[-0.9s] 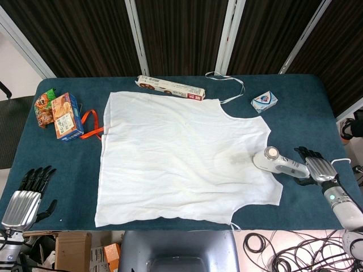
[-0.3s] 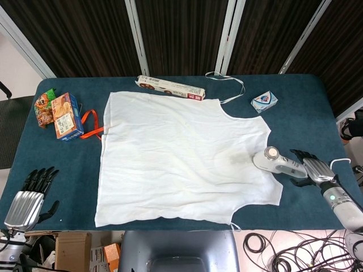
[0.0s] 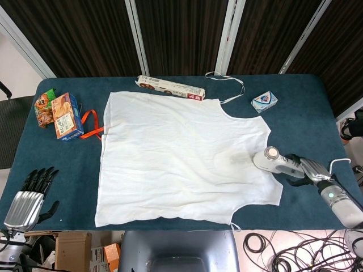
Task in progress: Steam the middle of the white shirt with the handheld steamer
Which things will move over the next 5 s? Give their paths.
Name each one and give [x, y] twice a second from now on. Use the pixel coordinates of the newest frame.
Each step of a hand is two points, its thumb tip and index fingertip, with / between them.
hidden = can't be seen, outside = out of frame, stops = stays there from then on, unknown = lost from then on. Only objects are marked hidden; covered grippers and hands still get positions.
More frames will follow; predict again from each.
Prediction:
white handheld steamer: [278, 163] [277, 165] [279, 166] [282, 169] [282, 168] [273, 159] [252, 155] [226, 158] [212, 173] [206, 181] [211, 163]
right robot hand: [286, 180]/[284, 156] [286, 180]/[285, 159] [288, 181]/[287, 161] [287, 177]/[288, 164] [286, 174]/[288, 162] [278, 165]/[281, 153] [256, 159]/[258, 147] [229, 162]/[230, 150] [216, 176]/[215, 163] [211, 183]/[209, 170] [215, 167]/[214, 154]

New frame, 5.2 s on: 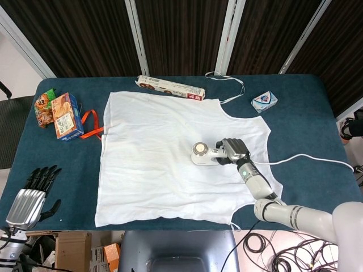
white handheld steamer: [214, 154] [204, 151] [195, 173] [195, 180] [206, 162] [212, 166] [222, 181] [241, 165] [265, 154] [274, 157] [273, 160]
right robot hand: [217, 159]/[217, 146] [206, 156]/[206, 143] [199, 176]/[197, 163] [199, 182]/[196, 169] [209, 165]/[208, 153] [216, 170]/[214, 157] [227, 185]/[224, 171] [245, 170]/[245, 157] [268, 159]/[270, 147] [277, 162]/[280, 150] [279, 167]/[281, 149]

